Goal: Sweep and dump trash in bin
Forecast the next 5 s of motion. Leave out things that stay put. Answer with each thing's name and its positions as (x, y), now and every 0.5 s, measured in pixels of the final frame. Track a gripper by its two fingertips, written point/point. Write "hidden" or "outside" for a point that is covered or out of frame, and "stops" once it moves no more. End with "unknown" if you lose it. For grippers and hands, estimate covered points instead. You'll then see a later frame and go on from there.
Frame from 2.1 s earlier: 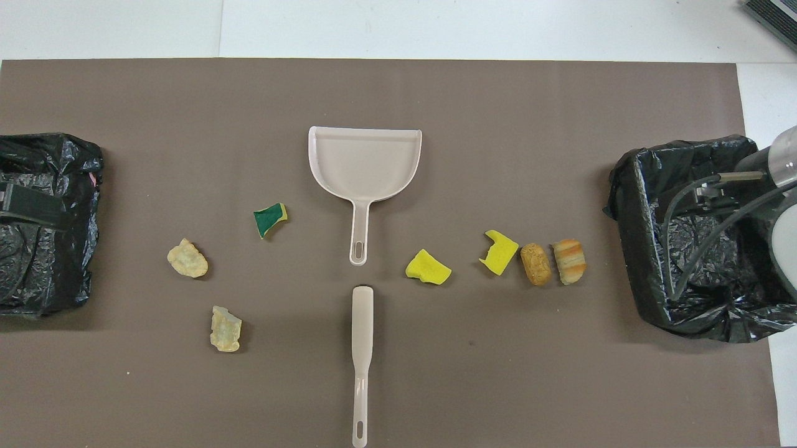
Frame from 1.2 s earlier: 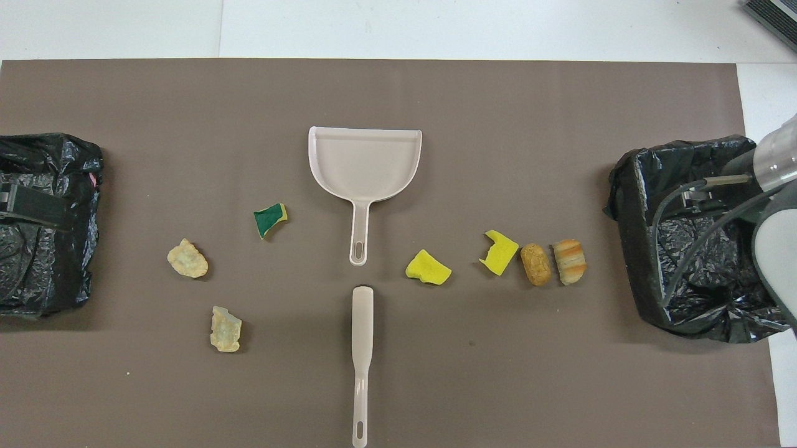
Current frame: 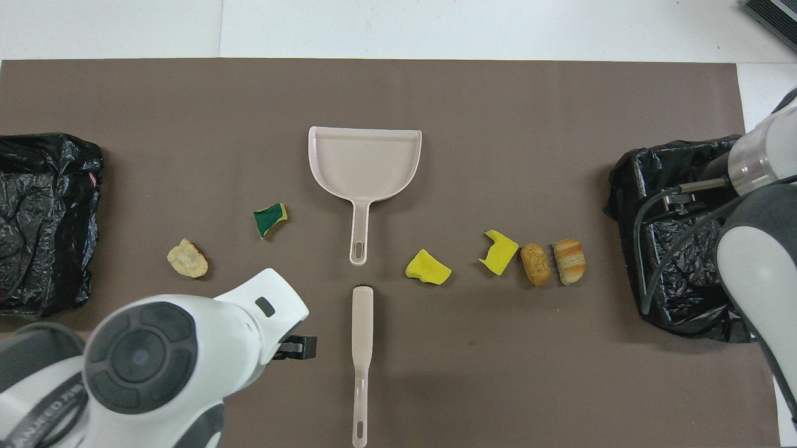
beige hand brush: (361, 361) (361, 361) (361, 361) (361, 361) (354, 357) (308, 334) (286, 328) (227, 337) (210, 366) (218, 379) (224, 363)
robot's left gripper: (301, 346)/(241, 344) (363, 399)/(311, 398) (382, 403)/(335, 403) (377, 394)/(348, 393) (361, 381)/(348, 380) (319, 354)/(305, 355) (262, 334)/(249, 339) (229, 363)/(215, 370) (229, 377)/(217, 387) (254, 378)/(244, 390) (252, 331)/(243, 343)
robot's right gripper: (705, 211)/(640, 219) (693, 213)/(629, 222) (688, 213)/(624, 223) (688, 213)/(624, 223) (687, 213)/(623, 223) (639, 220)/(579, 232) (506, 219)/(451, 224) (415, 236)/(366, 233) (376, 233)/(331, 231) (374, 229)/(340, 228) (369, 231)/(354, 231)

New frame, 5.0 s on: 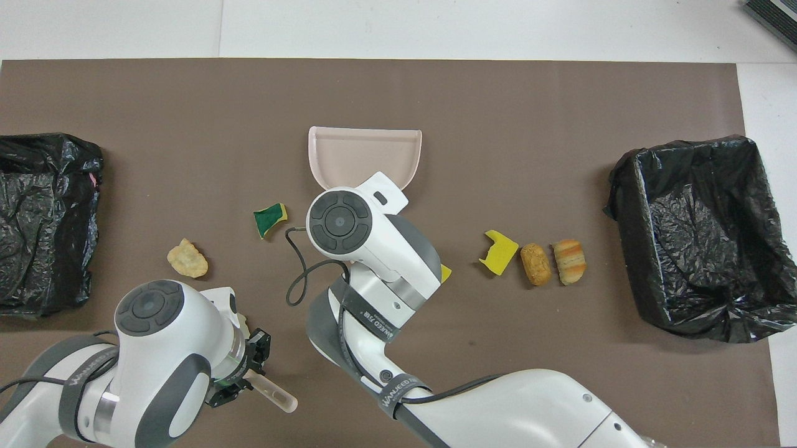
beige dustpan: (365, 171) (356, 152) (357, 169) (362, 214) (346, 235) (340, 235) (339, 235) (341, 239) (346, 253) stops
beige hand brush: (224, 366) (213, 270) (200, 260) (132, 271) (172, 260) (215, 261) (287, 282) (246, 293) (232, 339) (265, 325) (295, 301)
pale rounded pastry piece: (187, 259) hidden (198, 220) (195, 222) (208, 226) (248, 234) (322, 260) (317, 262) (319, 275) (322, 278) (339, 280)
pale oblong pastry piece: (233, 326) (252, 268) (250, 274) (248, 275) (248, 275) (249, 276) hidden (273, 297) (273, 297) (289, 287) (319, 262)
green and yellow sponge piece: (270, 220) (270, 220) (270, 220) (270, 220) (271, 220) (281, 221) (344, 218) (347, 219) (347, 231) stops
robot's left gripper: (252, 333)/(244, 345) (247, 280)/(237, 291) (205, 281)/(191, 289) (125, 295)/(110, 299) (179, 279)/(165, 280) (230, 282)/(217, 280) (289, 301)/(276, 298) (252, 311)/(237, 312) (245, 365)/(231, 371) (289, 336)/(277, 342) (316, 310)/(303, 314)
robot's right gripper: (368, 231)/(353, 231) (384, 218)/(369, 223) (430, 220)/(419, 234) (433, 231)/(429, 247) (413, 232)/(411, 248) (406, 232)/(404, 247) (406, 232)/(405, 248) (408, 231)/(407, 247) (412, 236)/(414, 251) stops

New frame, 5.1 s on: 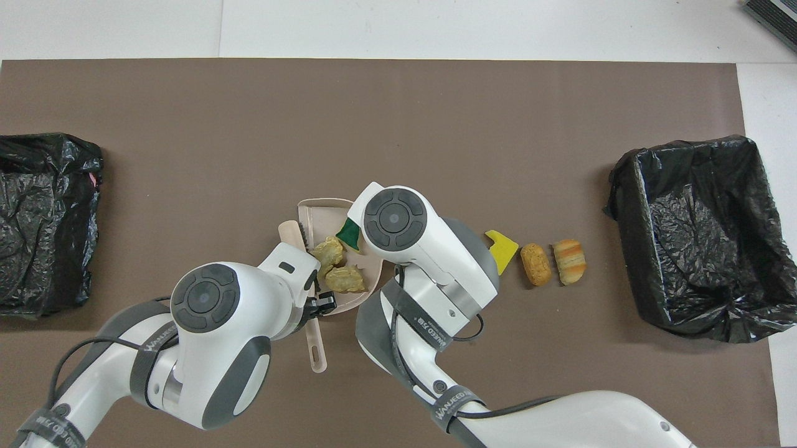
beige dustpan: (347, 255) (349, 255) (356, 250) (380, 224) (408, 216) (533, 207) (742, 213) (761, 231) (768, 247) (789, 250) (781, 245)
beige hand brush: (303, 294) (311, 280) (297, 294) (311, 318) (327, 336) (350, 373) (353, 393) stops
pale rounded pastry piece: (345, 280) (347, 279) (353, 273) (379, 251) (406, 245) (529, 238) (732, 241) (715, 262) (678, 283) (673, 299) (673, 299)
pale oblong pastry piece: (327, 254) (335, 248) (334, 242) (359, 217) (384, 211) (504, 203) (704, 208) (693, 222) (666, 232) stops
green and yellow sponge piece: (351, 233) (356, 230) (359, 226) (387, 198) (413, 191) (536, 181) (742, 188) (747, 207) (743, 223) (765, 227) (700, 234)
robot's left gripper: (323, 304)/(310, 307) (322, 297)/(309, 301) (305, 316)/(292, 319) (321, 337)/(307, 339) (360, 395)/(346, 397) (359, 427)/(346, 428) (360, 421)/(346, 422) (363, 375)/(316, 378) (300, 279)/(241, 278) (182, 235)/(112, 238) (114, 228)/(39, 223)
robot's right gripper: (414, 236)/(416, 251) (417, 234)/(419, 249) (428, 225)/(429, 240) (457, 207)/(458, 224) (551, 183)/(553, 201) (705, 167)/(706, 185) outside outside outside outside outside

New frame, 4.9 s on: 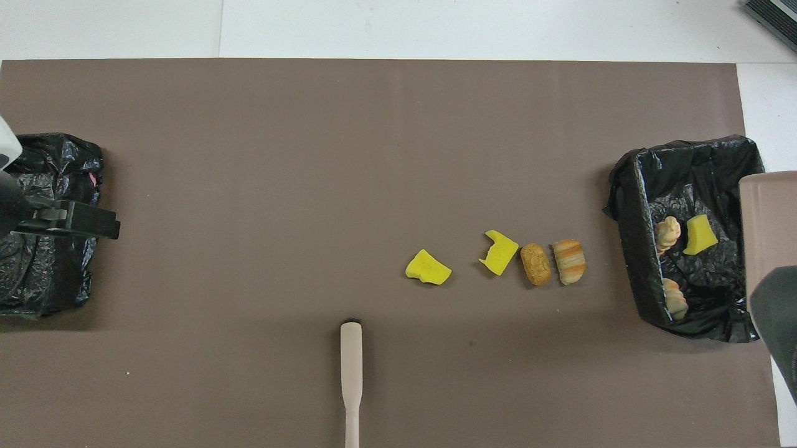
beige dustpan: (787, 243) (762, 247) (676, 220) (515, 171) (422, 167) (370, 180) (355, 185) stops
robot's left gripper: (111, 228)/(35, 224) (117, 228)/(42, 223) (117, 229)/(42, 224) (117, 229)/(42, 224) (112, 228)/(37, 224) (112, 228)/(36, 225) (116, 230)/(40, 226) (167, 205)/(97, 202) (307, 194)/(252, 198) (364, 236)/(318, 239) (360, 234)/(327, 237)
robot's right gripper: outside outside (685, 240)/(672, 255) (547, 234)/(530, 241) (411, 238)/(394, 239) (363, 248)/(343, 248) (385, 252)/(335, 252) (390, 323)/(337, 325) (384, 397)/(335, 400) (377, 421)/(336, 423) (366, 424)/(354, 425)

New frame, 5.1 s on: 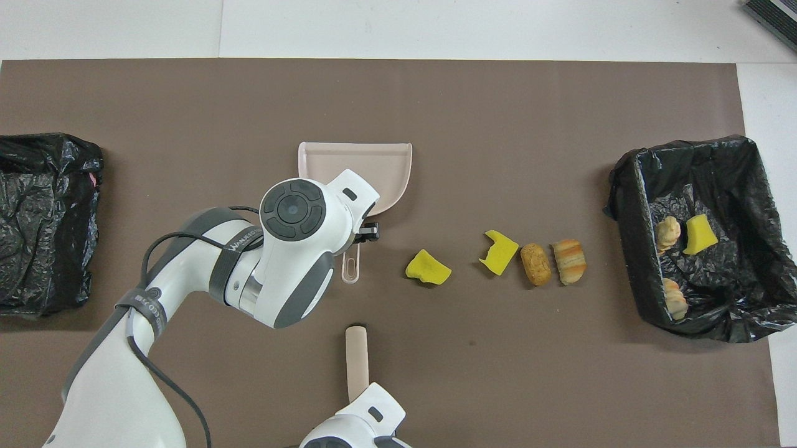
beige dustpan: (355, 185) (344, 185) (341, 187) (340, 213) (334, 250) (338, 261) (340, 266) (340, 268) (341, 269) (340, 266) (312, 253)
beige hand brush: (359, 398) (428, 373) (522, 319) (599, 274) (601, 286) (539, 287) (473, 296) (414, 312) (397, 329) (412, 345) (409, 367)
yellow sponge piece: (427, 268) (427, 268) (427, 268) (427, 268) (427, 268) (420, 268) (379, 276) hidden hidden (322, 281) (283, 268)
notched yellow sponge piece: (499, 251) (499, 251) (499, 251) (499, 251) (499, 251) (462, 259) (406, 268) (352, 257) (337, 243) (342, 240) (314, 224)
brown oval nugget: (536, 264) (536, 264) (536, 264) (536, 264) (536, 264) (491, 263) (431, 270) (367, 279) (336, 283) (331, 282) (300, 270)
orange-striped bread piece: (569, 261) (569, 261) (569, 261) (569, 261) (568, 261) (515, 260) (452, 268) (391, 282) (361, 291) (356, 289) (329, 277)
robot's left gripper: (361, 236)/(330, 238) (351, 240)/(336, 240) (318, 240)/(303, 235) (287, 255)/(276, 242) (266, 276)/(261, 260) (271, 287)/(268, 271) (272, 287)/(269, 270) (271, 292)/(268, 275) (272, 292)/(269, 276) (276, 296)/(272, 280) (245, 278)/(241, 261)
robot's right gripper: (371, 428)/(358, 428) (441, 401)/(427, 399) (536, 343)/(521, 342) (612, 294)/(598, 296) (616, 304)/(603, 307) (554, 305)/(542, 307) (483, 313)/(471, 313) (415, 335)/(403, 336) (387, 347)/(374, 348) (429, 367)/(415, 367) (427, 400)/(412, 401)

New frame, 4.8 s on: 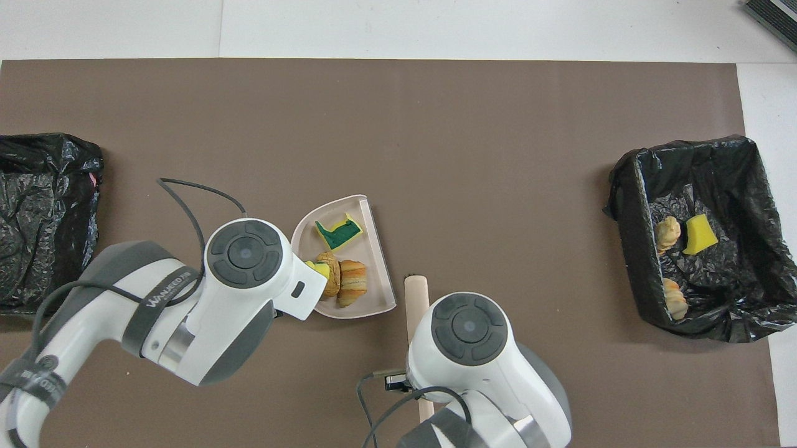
beige dustpan: (337, 259) (257, 241) (74, 222) (7, 238) hidden hidden hidden hidden hidden hidden hidden
beige hand brush: (422, 356) (381, 390) (354, 392) stops
yellow sponge piece: (316, 273) (213, 259) (15, 238) hidden hidden hidden (1, 270) (1, 258) stops
notched yellow sponge piece: (337, 231) (266, 208) (94, 185) hidden hidden hidden hidden hidden hidden hidden hidden
brown oval nugget: (326, 275) (245, 258) (55, 240) hidden hidden hidden (36, 263) stops
orange-striped bread piece: (352, 281) (278, 269) (101, 261) hidden hidden hidden (9, 289) stops
robot's left gripper: (267, 286)/(262, 270) (164, 270)/(160, 250) outside outside outside outside outside outside outside outside outside
robot's right gripper: (432, 384)/(418, 385) (393, 424)/(379, 425) (359, 421)/(347, 421) (366, 420)/(342, 420) (386, 397)/(333, 401) (465, 325)/(407, 340) (575, 240)/(515, 263) (690, 206)/(625, 221) (765, 199)/(698, 203) (753, 215)/(688, 216) (750, 214)/(686, 215)

